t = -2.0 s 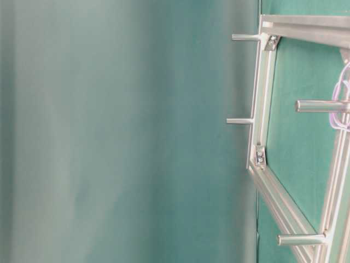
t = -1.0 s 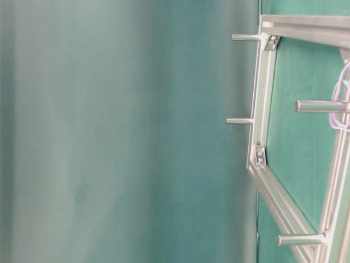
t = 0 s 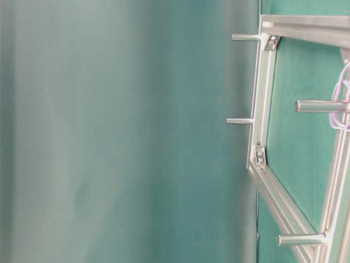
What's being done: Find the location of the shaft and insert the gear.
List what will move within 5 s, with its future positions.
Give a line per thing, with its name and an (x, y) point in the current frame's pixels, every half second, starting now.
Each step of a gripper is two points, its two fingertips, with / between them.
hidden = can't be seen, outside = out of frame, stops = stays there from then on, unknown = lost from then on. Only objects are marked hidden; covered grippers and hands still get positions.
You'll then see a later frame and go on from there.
large blue plastic gear: hidden (269, 0) (279, 26) (278, 65) (284, 93) (297, 95) (299, 101) (299, 111) (292, 118) (286, 118) (292, 113)
black robot gripper: outside outside (281, 10)/(261, 38) (276, 49)/(257, 66) (282, 88)/(264, 95) (296, 89)/(276, 97) (298, 97)/(278, 103) (299, 108)/(278, 113) (291, 115)/(272, 119) (285, 116)/(267, 118) (291, 109)/(272, 114)

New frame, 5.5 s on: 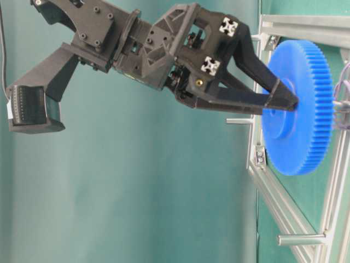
large blue plastic gear: (297, 107) (297, 105) (297, 103) (298, 104) (299, 105) (299, 105) (299, 105) (299, 105) (307, 102) (325, 99) (334, 99)
black robot gripper: (297, 103)/(277, 110) (297, 99)/(277, 106) (297, 95)/(277, 102) (298, 98)/(277, 105) (298, 100)/(278, 107) (298, 100)/(278, 107) (299, 100)/(278, 107) (299, 100)/(278, 106) (307, 98)/(286, 104) (330, 95)/(307, 101) (343, 96)/(317, 101)

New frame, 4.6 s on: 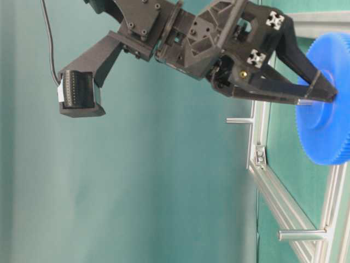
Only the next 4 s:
black robot gripper: (336, 95)/(311, 101) (344, 97)/(318, 102) (324, 102)/(292, 107) (256, 97)/(236, 102) (238, 53)/(220, 56) (219, 8)/(204, 9) outside outside outside

